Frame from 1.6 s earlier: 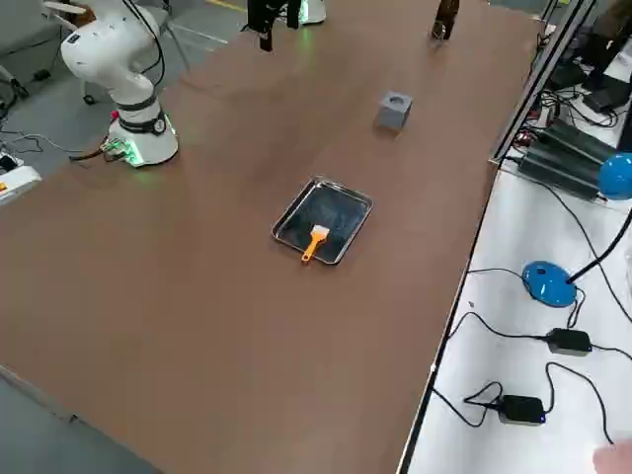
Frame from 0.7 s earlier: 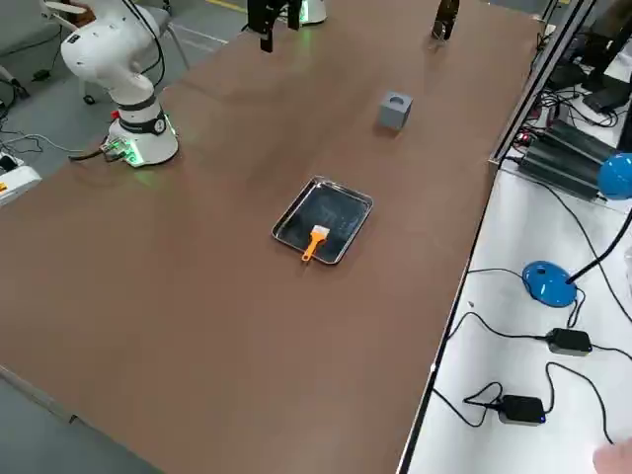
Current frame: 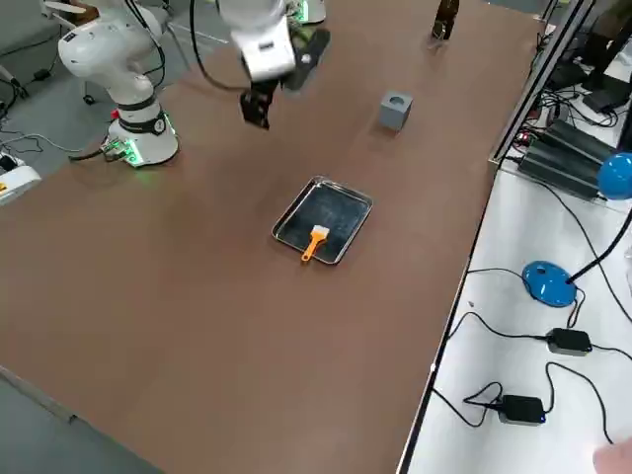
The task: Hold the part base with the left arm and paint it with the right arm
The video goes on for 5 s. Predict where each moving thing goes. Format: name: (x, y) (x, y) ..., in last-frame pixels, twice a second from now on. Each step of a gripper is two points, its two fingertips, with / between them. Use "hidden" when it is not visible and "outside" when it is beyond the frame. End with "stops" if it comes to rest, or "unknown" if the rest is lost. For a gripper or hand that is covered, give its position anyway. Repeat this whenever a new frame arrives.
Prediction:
robot's left gripper: outside outside (409, 23)/(413, 23) (404, 52)/(404, 52) (401, 73)/(402, 73) (402, 82)/(402, 82) (396, 88)/(396, 88) stops
robot's right gripper: (266, 126)/(287, 92) (279, 200)/(292, 162) (295, 241)/(305, 207) (306, 264)/(316, 233) (304, 273)/(314, 244) (301, 263)/(310, 236) (306, 262)/(314, 237) (309, 256)/(314, 242) (310, 253)/(313, 245) (312, 250)/(312, 249) (312, 247)/(312, 245)

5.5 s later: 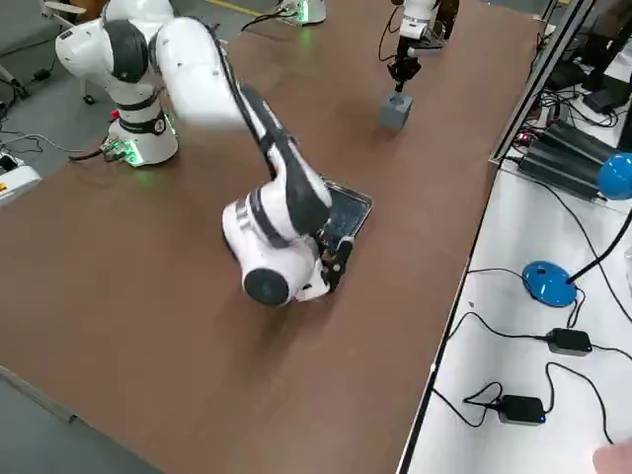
orange paintbrush: hidden hidden hidden (328, 218) (330, 215) (332, 212) (337, 199) (348, 172) (338, 194) (329, 217) (326, 229)
robot's right gripper: (321, 231)/(321, 229) (336, 208)/(337, 207) (336, 207)/(337, 206) (339, 204)/(340, 203) (339, 211)/(339, 210) (341, 205)/(341, 204) (348, 181)/(348, 180) (356, 158)/(357, 158) (346, 182)/(347, 181) (334, 206)/(334, 205) (327, 223)/(327, 222)

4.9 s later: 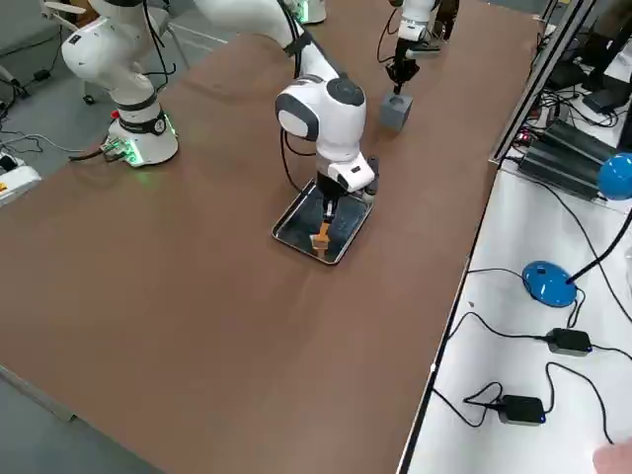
orange paintbrush: (322, 235) (343, 205) (364, 175) (377, 157) hidden hidden hidden (404, 129) (401, 129) (397, 129) (391, 127)
robot's right gripper: (328, 221)/(328, 220) (328, 215)/(328, 214) (359, 165)/(359, 164) (401, 140)/(400, 139) (415, 141)/(415, 140) (420, 138)/(419, 137) (413, 142)/(412, 141) (401, 136)/(400, 136) (397, 137)/(396, 136) (395, 133)/(394, 132) (387, 133)/(386, 133)

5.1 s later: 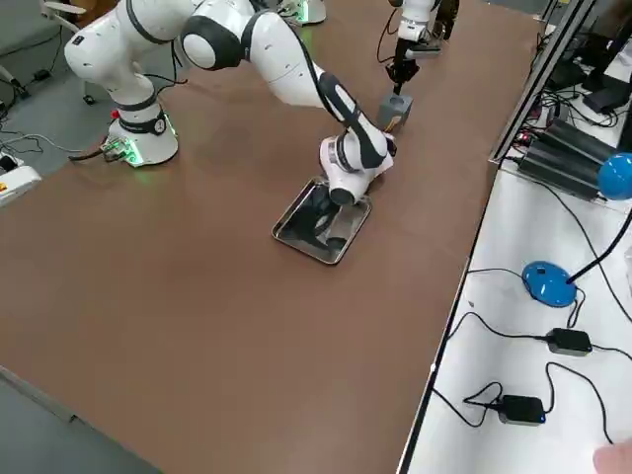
orange paintbrush: (390, 126) (382, 122) (379, 122) (378, 122) (377, 122) (387, 125) (398, 124) (405, 120) hidden hidden (331, 162)
robot's right gripper: (385, 132)/(384, 132) (376, 128)/(375, 127) (371, 125)/(370, 125) (372, 131)/(370, 130) (374, 132)/(373, 131) (383, 132)/(382, 131) (393, 132)/(391, 132) (409, 125)/(407, 124) (404, 150)/(403, 149) (377, 164)/(377, 162) (344, 185)/(344, 183)

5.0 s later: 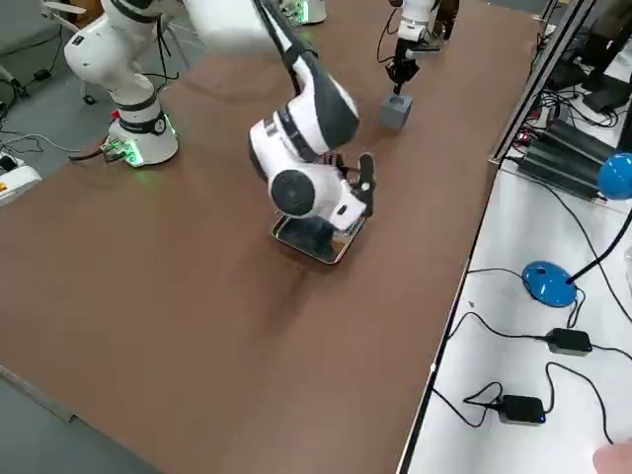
orange paintbrush: (331, 162) (326, 198) (321, 233) (318, 236) (316, 239) (313, 242) stops
robot's left gripper: (396, 90)/(397, 90) (397, 90)/(398, 90) (414, 60)/(415, 60) (435, 10)/(438, 9) outside outside outside outside outside outside outside
robot's right gripper: (344, 185)/(344, 183) (320, 210)/(321, 208) (316, 233)/(317, 232) (313, 243)/(314, 242) (309, 249)/(310, 246) (304, 254)/(305, 250) (301, 261)/(305, 251) (295, 266)/(301, 250) (289, 263)/(303, 228) (302, 199)/(323, 166) (312, 128)/(333, 103)

